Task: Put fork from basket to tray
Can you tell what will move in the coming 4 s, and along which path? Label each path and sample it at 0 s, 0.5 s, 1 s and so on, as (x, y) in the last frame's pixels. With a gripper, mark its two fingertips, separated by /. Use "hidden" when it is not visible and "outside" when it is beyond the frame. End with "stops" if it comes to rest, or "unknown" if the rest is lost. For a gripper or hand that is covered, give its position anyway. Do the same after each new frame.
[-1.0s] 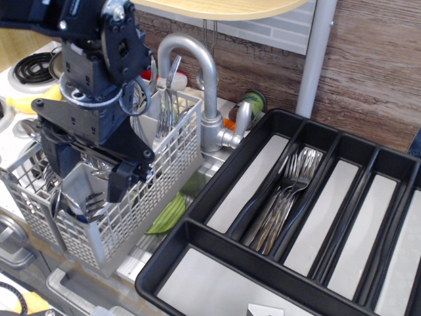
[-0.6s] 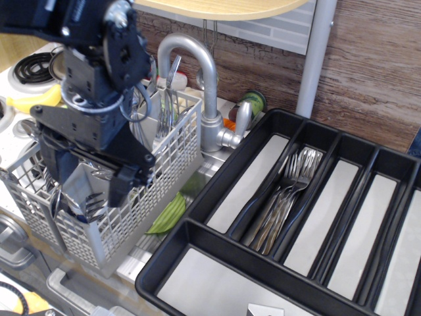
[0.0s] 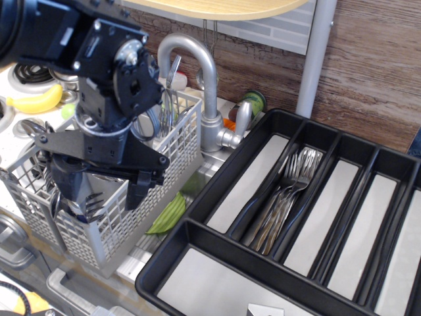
silver fork: (92, 219) (95, 215) (91, 217) (93, 201) (103, 137) (143, 115) (197, 117) (224, 129) (240, 155)
black robot gripper: (71, 200)/(131, 209) (68, 211)/(123, 218) (76, 216)/(101, 219) (75, 185)/(89, 189) (78, 113)/(88, 120) (121, 58)/(133, 62) (179, 49)/(191, 51) (205, 69)/(216, 71) (211, 105)/(222, 109)

